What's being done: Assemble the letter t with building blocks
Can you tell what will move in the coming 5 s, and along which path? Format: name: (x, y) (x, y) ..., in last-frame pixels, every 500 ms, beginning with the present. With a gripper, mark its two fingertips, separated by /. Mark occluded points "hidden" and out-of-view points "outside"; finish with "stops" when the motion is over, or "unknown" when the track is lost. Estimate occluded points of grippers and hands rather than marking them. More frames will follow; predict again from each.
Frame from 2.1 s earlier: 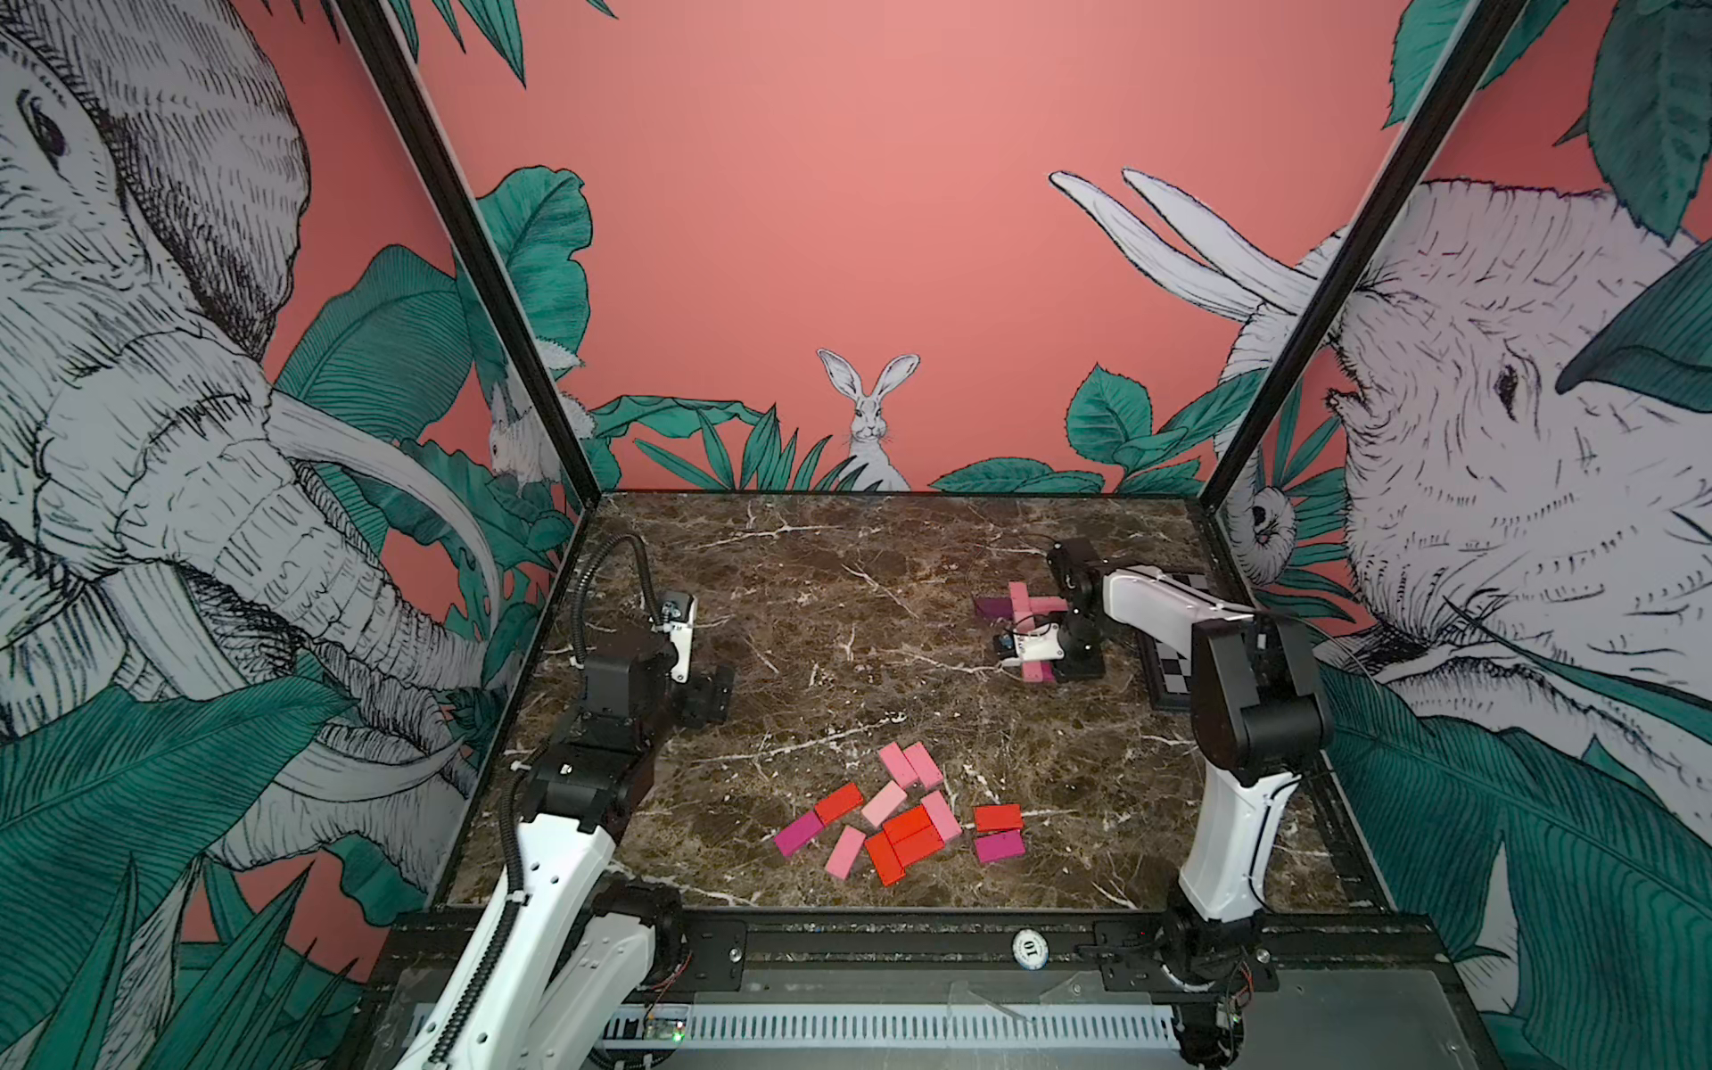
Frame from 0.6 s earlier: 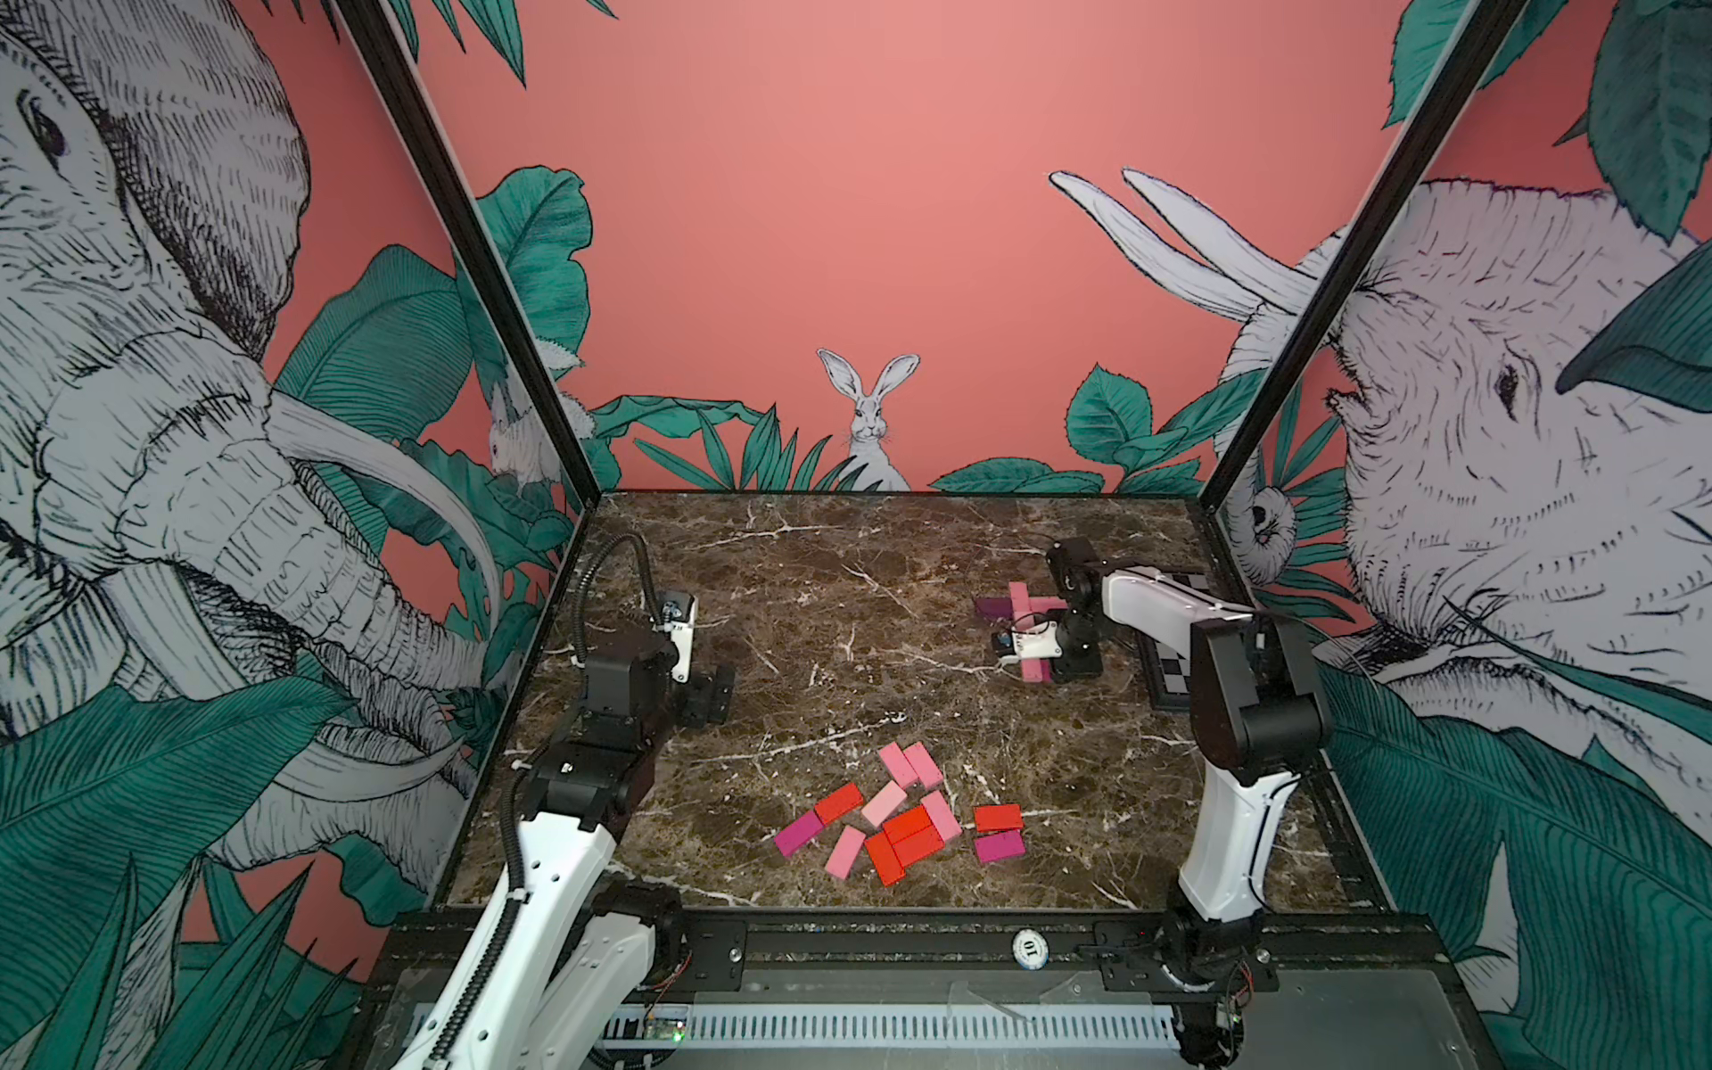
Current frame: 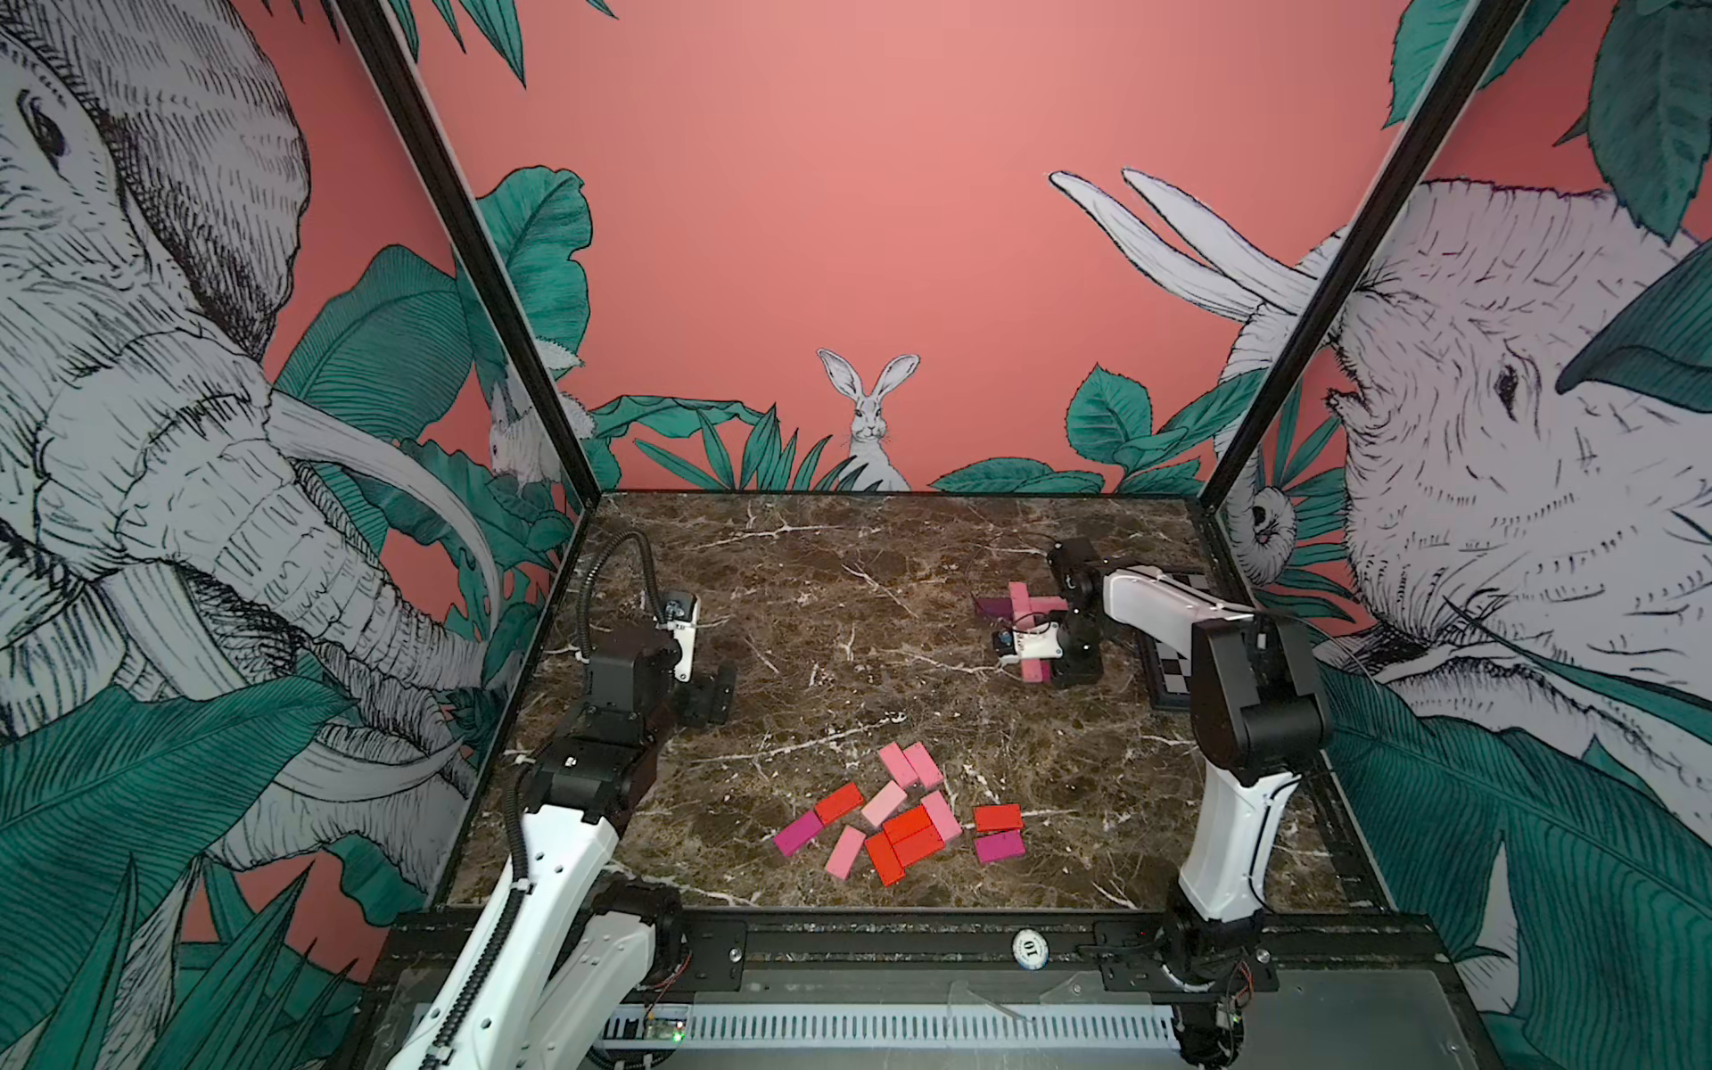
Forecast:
right gripper: (1062, 655)/(1065, 682) (1067, 626)/(1067, 658) (1086, 583)/(1062, 597) (1099, 637)/(1073, 645) (1062, 695)/(1030, 706) (1000, 749)/(968, 765) (955, 765)/(923, 781) (947, 762)/(915, 778) (941, 760)/(915, 773) (933, 730)/(909, 739) (925, 682)/(901, 690)

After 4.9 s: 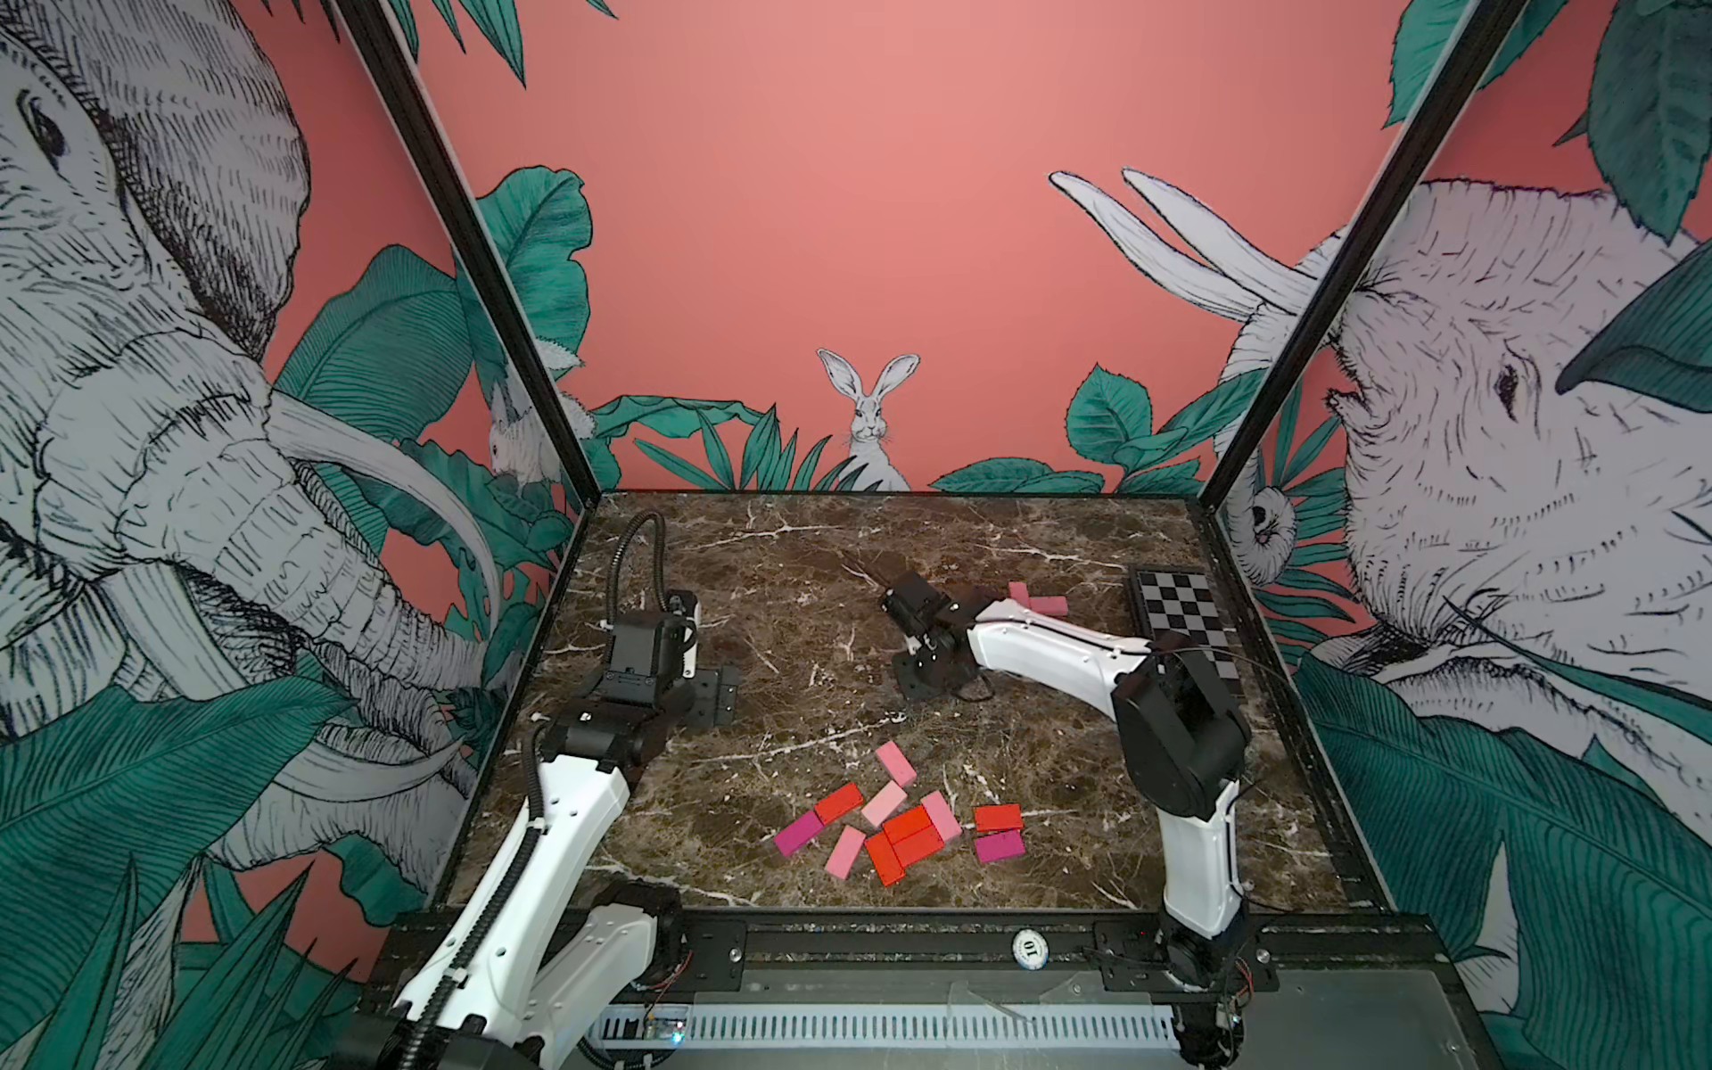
right gripper: (926, 690)/(902, 698) (924, 650)/(900, 656) (923, 610)/(899, 613) (923, 604)/(899, 606) (924, 606)/(900, 609) (929, 609)/(898, 612) (933, 617)/(898, 621) (936, 629)/(902, 634) (940, 694)/(906, 707) (927, 744)/(895, 760) (917, 756)/(885, 773)

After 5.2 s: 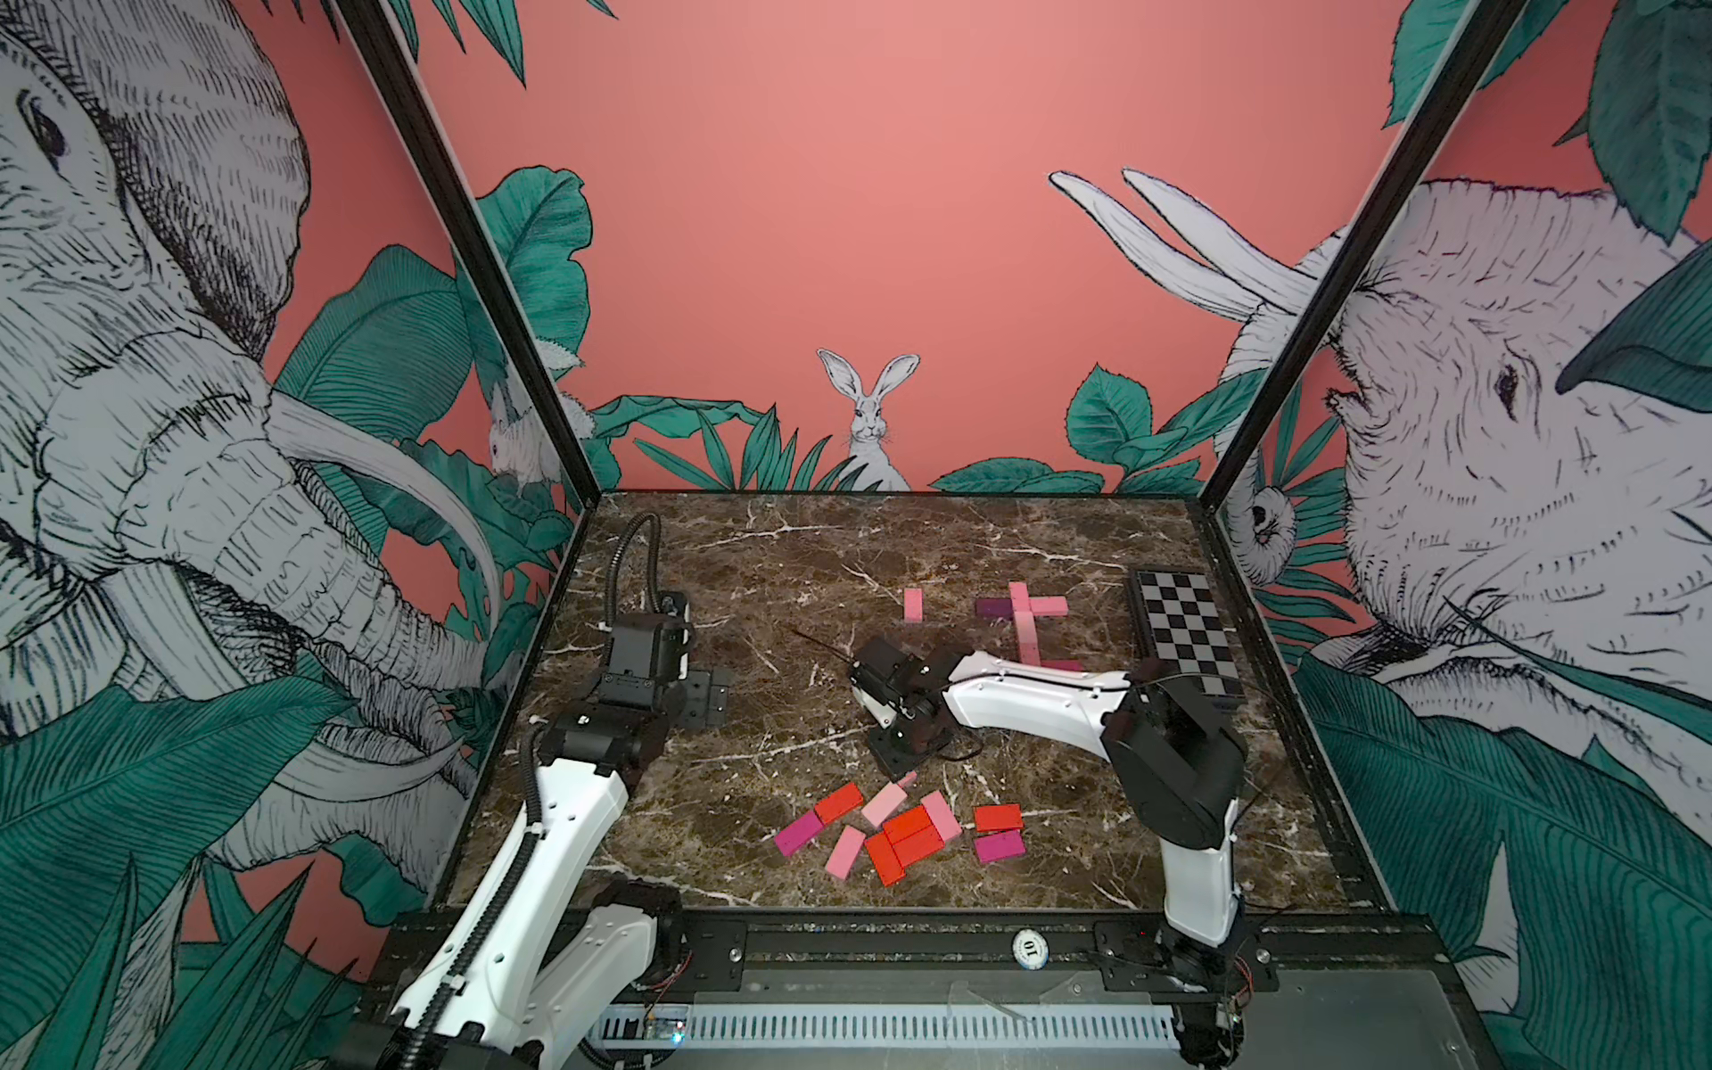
right gripper: (915, 760)/(883, 776) (909, 762)/(885, 776) (907, 762)/(883, 776) (899, 736)/(877, 749) (885, 634)/(877, 653) (876, 618)/(873, 637) (882, 615)/(879, 636) stops

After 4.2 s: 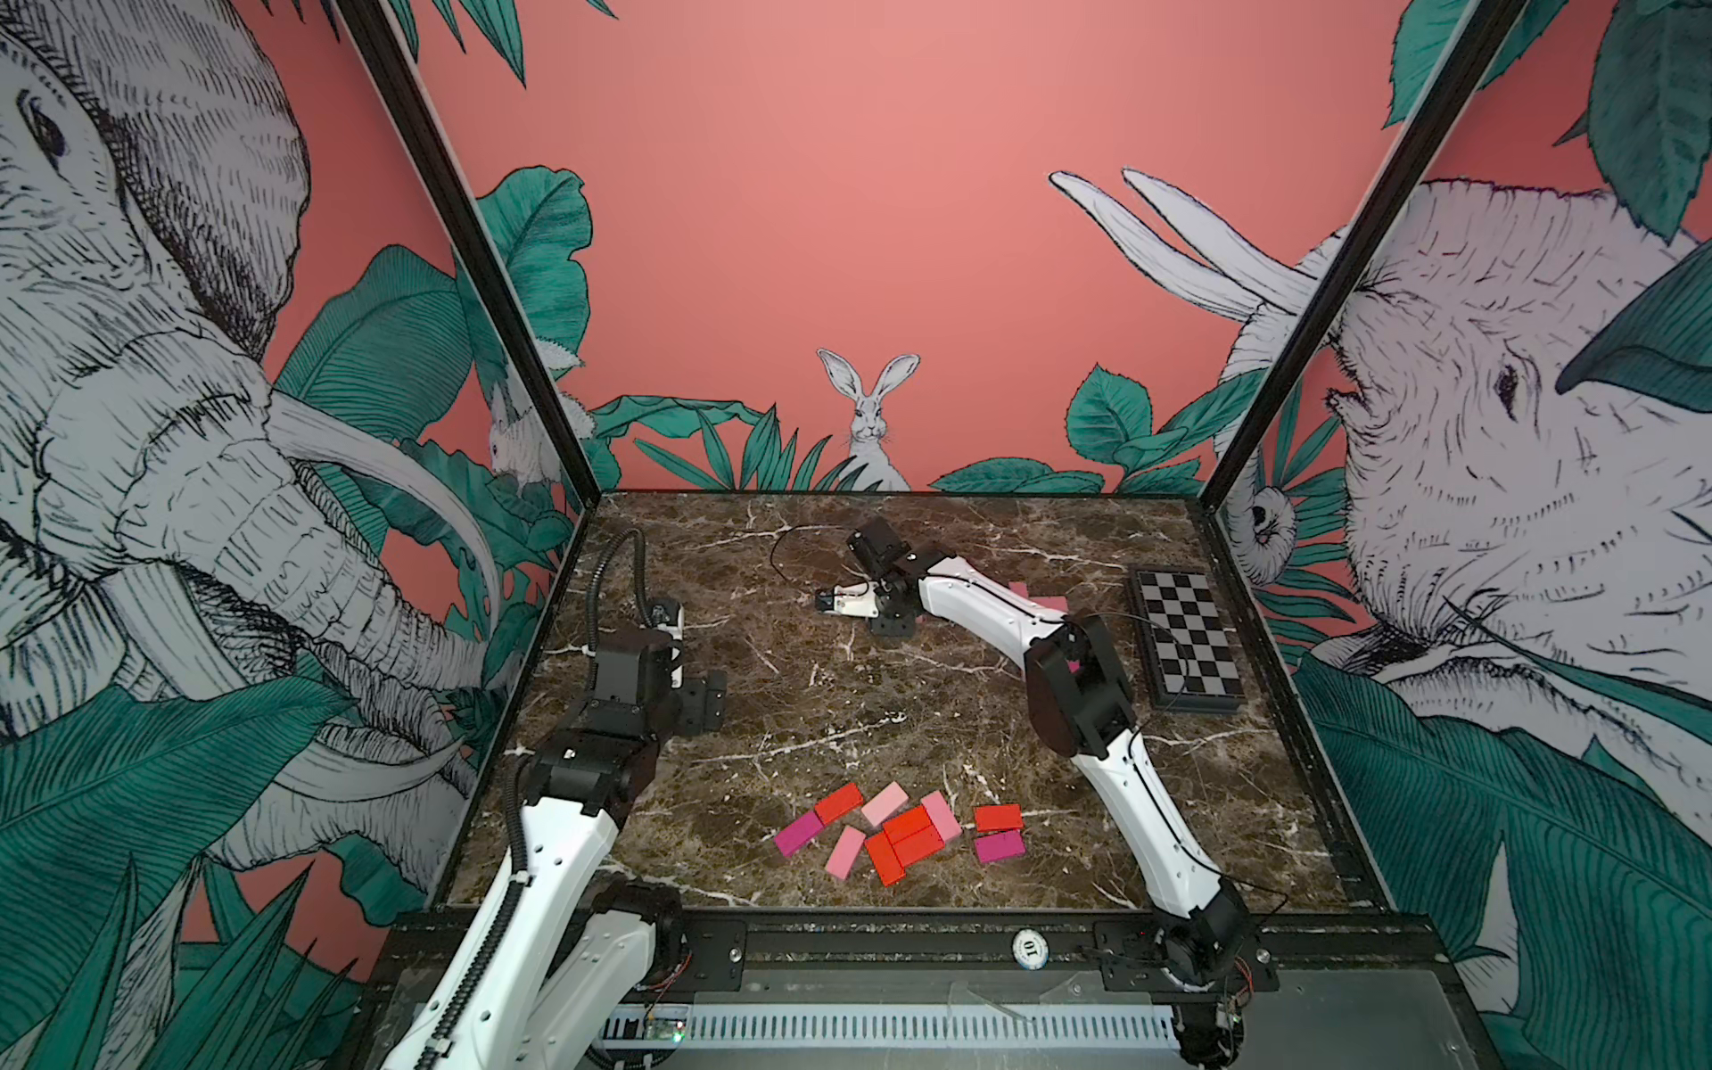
right gripper: (888, 610)/(885, 631) (889, 610)/(887, 631) (890, 610)/(890, 631) (891, 610)/(891, 631) (891, 608)/(891, 633) (891, 605)/(891, 636) (902, 596)/(897, 625) (923, 575)/(907, 597) (958, 591)/(939, 605) (952, 602)/(939, 613) (942, 613)/(934, 621)

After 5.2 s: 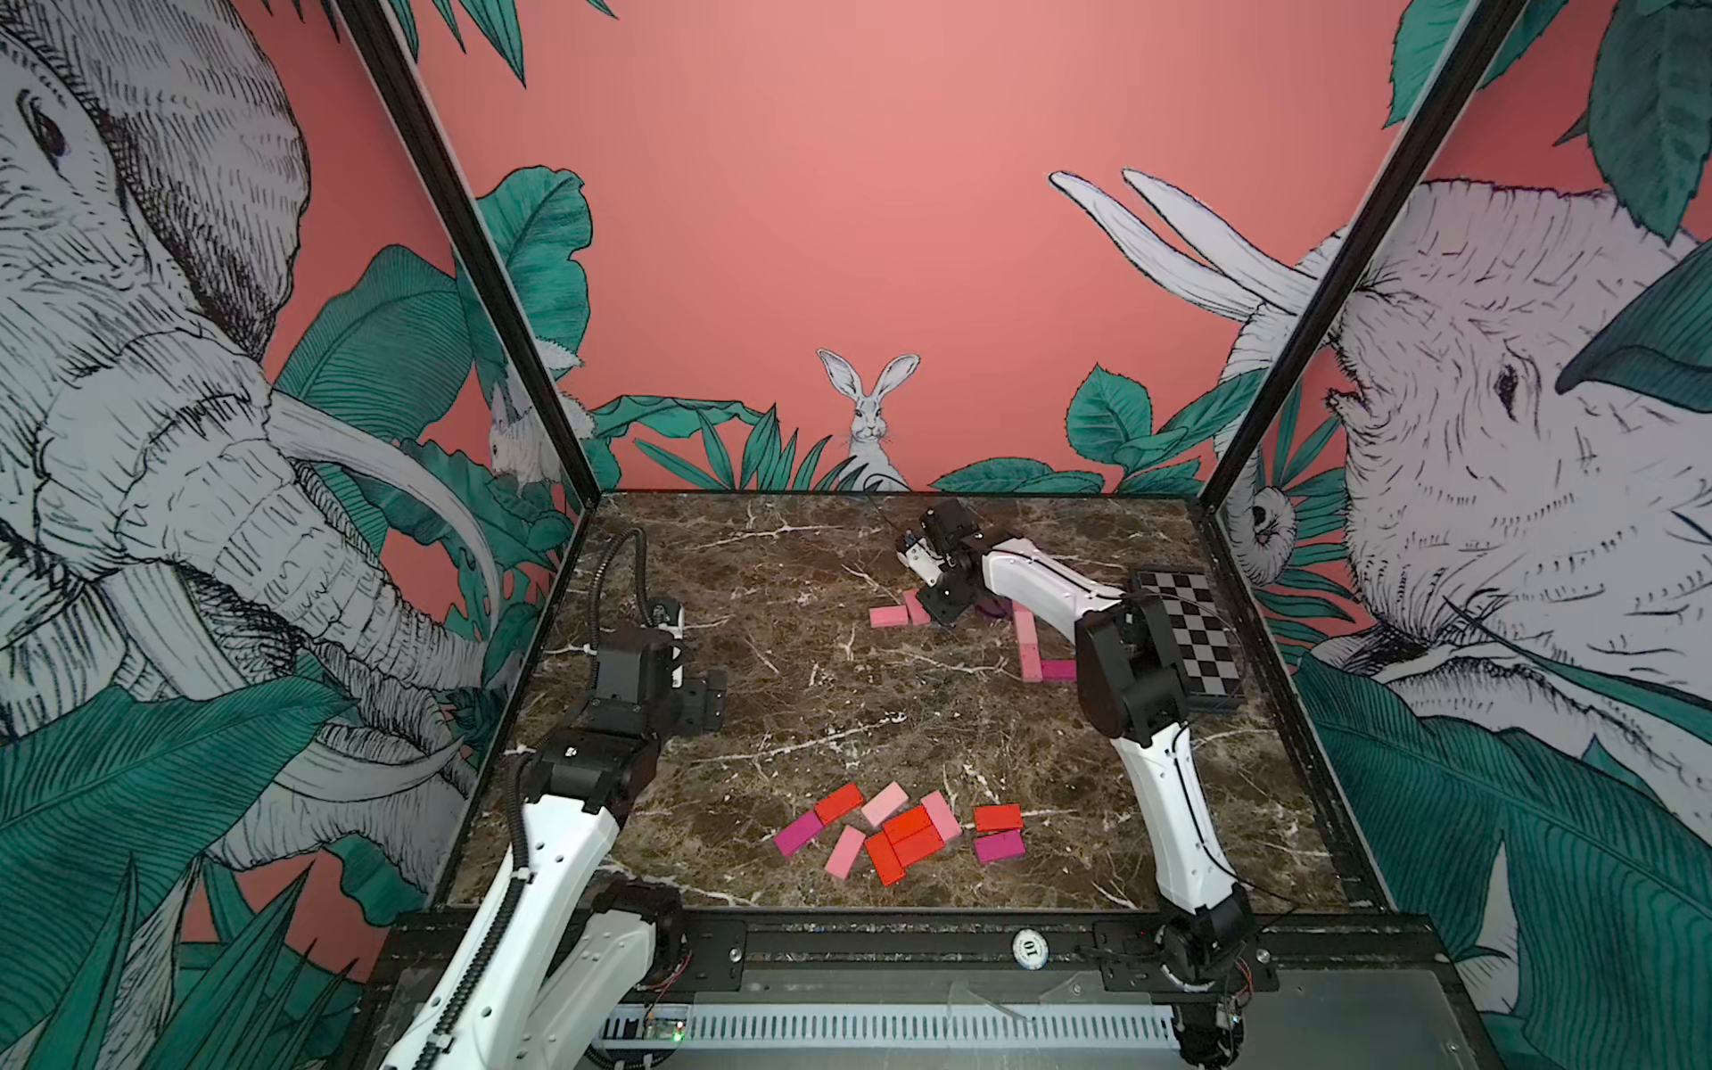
red block: (998, 819) (998, 819) (998, 819) (998, 819) (998, 819) (998, 819) (998, 814) (998, 810) (998, 805) (974, 666) (951, 630)
right gripper: (939, 613)/(931, 621) (958, 634)/(945, 645) (977, 655)/(960, 670) (999, 708)/(981, 729) (1022, 781)/(1007, 809) (1014, 797)/(1012, 830) (1005, 797)/(1007, 828) (1003, 795)/(1006, 822) (1003, 792)/(1006, 816) (982, 655)/(982, 679) (959, 620)/(959, 642)

